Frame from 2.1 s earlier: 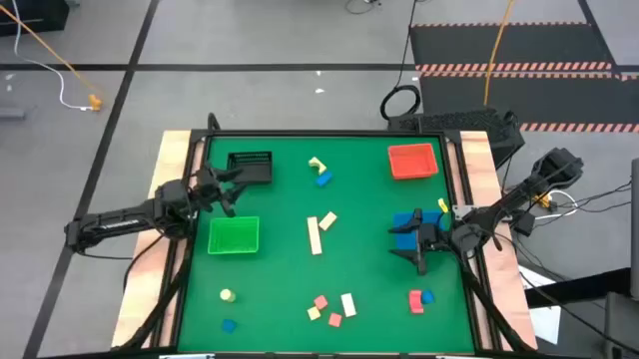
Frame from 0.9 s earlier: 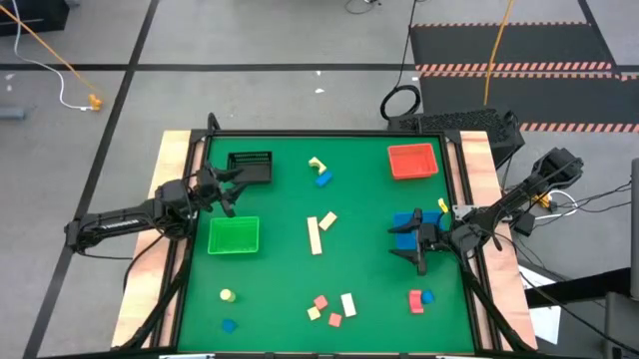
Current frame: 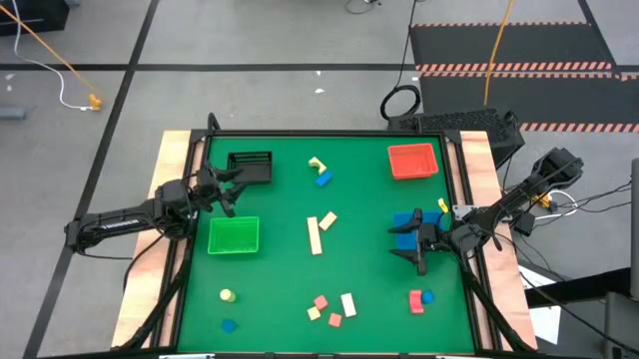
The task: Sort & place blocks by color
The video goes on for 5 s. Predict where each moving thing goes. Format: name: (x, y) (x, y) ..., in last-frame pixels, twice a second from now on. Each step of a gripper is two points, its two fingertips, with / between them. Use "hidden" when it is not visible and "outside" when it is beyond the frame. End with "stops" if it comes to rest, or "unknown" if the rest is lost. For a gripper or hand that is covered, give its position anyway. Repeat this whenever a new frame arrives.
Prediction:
robot's left gripper: (245, 171)/(250, 182) (245, 171)/(250, 182) (245, 170)/(250, 182) (246, 172)/(251, 184) (257, 184)/(259, 196) (274, 205)/(274, 219) (293, 231)/(289, 246) (310, 231)/(307, 247) (317, 235)/(309, 254) (321, 239)/(309, 255) (322, 232)/(310, 247)

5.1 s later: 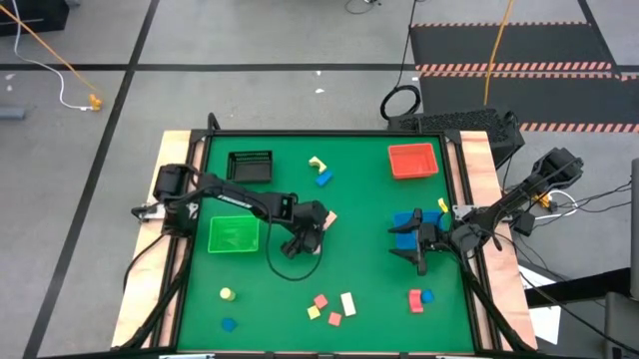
long wooden block: (315, 235) (310, 236) (308, 233) (305, 229) (285, 228) (253, 229) (236, 232) (238, 237) stops
robot's left gripper: (322, 230)/(309, 245) (311, 232)/(304, 242) (308, 233)/(306, 241) (313, 229)/(312, 237) (287, 219)/(289, 228) (246, 226)/(250, 234) (232, 222)/(237, 229) (233, 224)/(242, 236) (252, 257)/(258, 272) (232, 275)/(245, 292) (218, 284)/(231, 299)

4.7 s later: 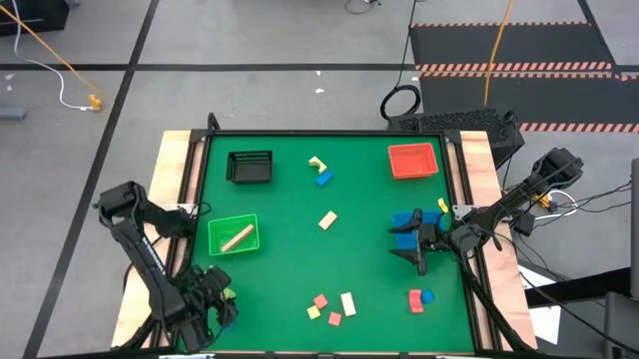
yellow cylinder block: (228, 295) (228, 295) (227, 294) hidden hidden hidden hidden hidden hidden (256, 169) (256, 169)
robot's left gripper: (221, 281)/(235, 297) (220, 283)/(232, 297) (224, 284)/(233, 294) (235, 277)/(240, 284) (262, 220)/(267, 227) (255, 173)/(262, 178) (250, 165)/(257, 169) (248, 164)/(259, 167) (269, 163)/(283, 173) (303, 193)/(314, 211) (319, 210)/(329, 229)

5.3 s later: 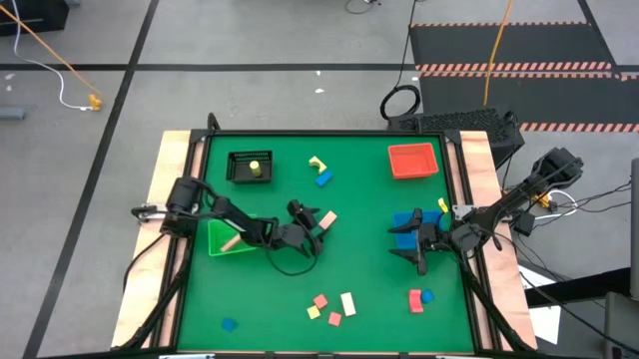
short wooden block: (327, 220) (327, 216) (329, 215) (290, 228) (261, 235) (249, 235) (244, 236) stops
robot's left gripper: (321, 211)/(331, 228) (322, 212)/(328, 221) (327, 215)/(331, 221) (294, 223)/(298, 230) (247, 236)/(253, 241) (233, 234)/(242, 240) (258, 259)/(267, 268) (241, 298)/(252, 306) (221, 313)/(237, 322) (224, 318)/(237, 328) (234, 316)/(241, 321)

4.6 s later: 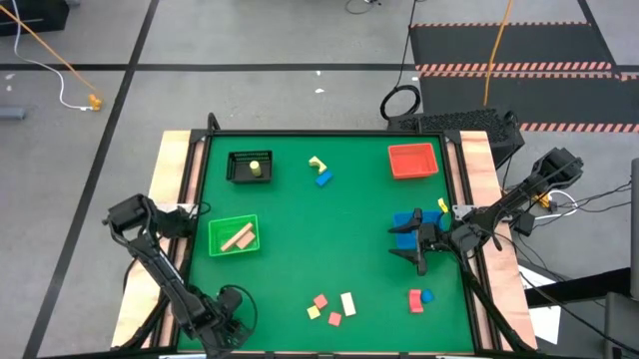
blue cube block: hidden hidden hidden hidden (345, 269) (345, 277) (360, 267) stops
robot's left gripper: (226, 320)/(236, 328) (239, 312)/(246, 318) (284, 293)/(289, 300) (338, 282)/(337, 292) (350, 264)/(349, 274) (351, 271)/(347, 286) (353, 267)/(352, 267) (348, 265)/(348, 265) (344, 276)/(344, 283) (343, 278)/(341, 291) (342, 278)/(341, 290)
robot's right gripper: (390, 249)/(389, 232) (390, 249)/(389, 232) (390, 249)/(389, 232) (393, 244)/(390, 231) (406, 231)/(399, 221) (404, 230)/(397, 221) (389, 238)/(387, 233) (372, 275)/(370, 260) (365, 278)/(362, 263) (360, 275)/(358, 261) (356, 271)/(356, 265)

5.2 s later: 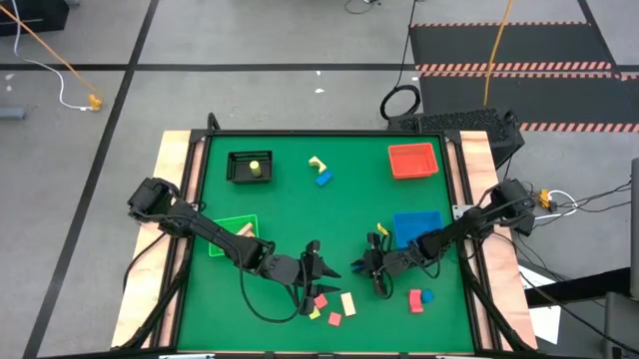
blue cube block: (358, 267) (369, 248) hidden hidden hidden hidden (403, 167) stops
red cube block: (321, 301) (321, 301) (321, 301) (321, 301) (321, 301) (321, 301) (321, 301) (321, 301) (323, 295) (324, 289) (326, 283)
robot's left gripper: (341, 278)/(340, 289) (340, 278)/(340, 289) (340, 277)/(340, 289) (343, 270)/(343, 281) (339, 269)/(339, 280) (324, 277)/(324, 287) (319, 284)/(320, 298) (321, 286)/(323, 304) (323, 290)/(325, 309) (320, 289)/(324, 304) (329, 280)/(331, 288)
robot's right gripper: (355, 268)/(355, 266) (361, 249)/(361, 249) (388, 184)/(388, 184) (411, 153)/(411, 153) (408, 152)/(413, 150) (381, 164)/(389, 158) (360, 197)/(364, 186) (360, 219)/(363, 206) (361, 226)/(363, 213) (361, 226)/(363, 213) (362, 233)/(364, 223)

